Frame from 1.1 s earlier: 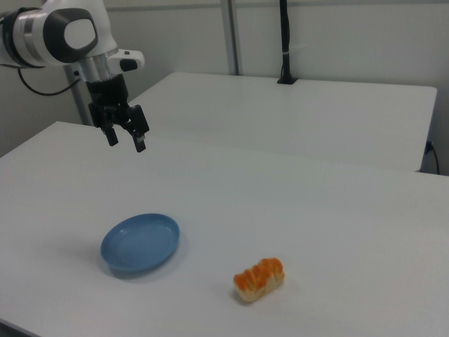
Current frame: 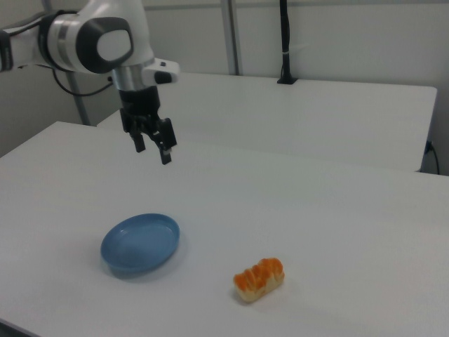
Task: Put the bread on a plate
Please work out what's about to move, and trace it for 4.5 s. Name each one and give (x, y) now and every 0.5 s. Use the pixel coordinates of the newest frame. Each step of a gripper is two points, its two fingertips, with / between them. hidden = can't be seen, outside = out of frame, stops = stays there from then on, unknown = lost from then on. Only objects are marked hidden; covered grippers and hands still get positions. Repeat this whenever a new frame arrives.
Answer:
golden bread loaf: (259, 279) (259, 279) (259, 279) (251, 269) (231, 246) (211, 224) (181, 228) (150, 232) (142, 235) (142, 237)
gripper: (165, 162)/(141, 152) (224, 198)/(201, 184) (260, 250)/(239, 232) (276, 294)/(253, 275) (267, 284)/(259, 278) (216, 229)/(210, 225) (160, 214)/(151, 210) (150, 237)/(139, 233) (156, 227)/(132, 220) (149, 153)/(124, 147)

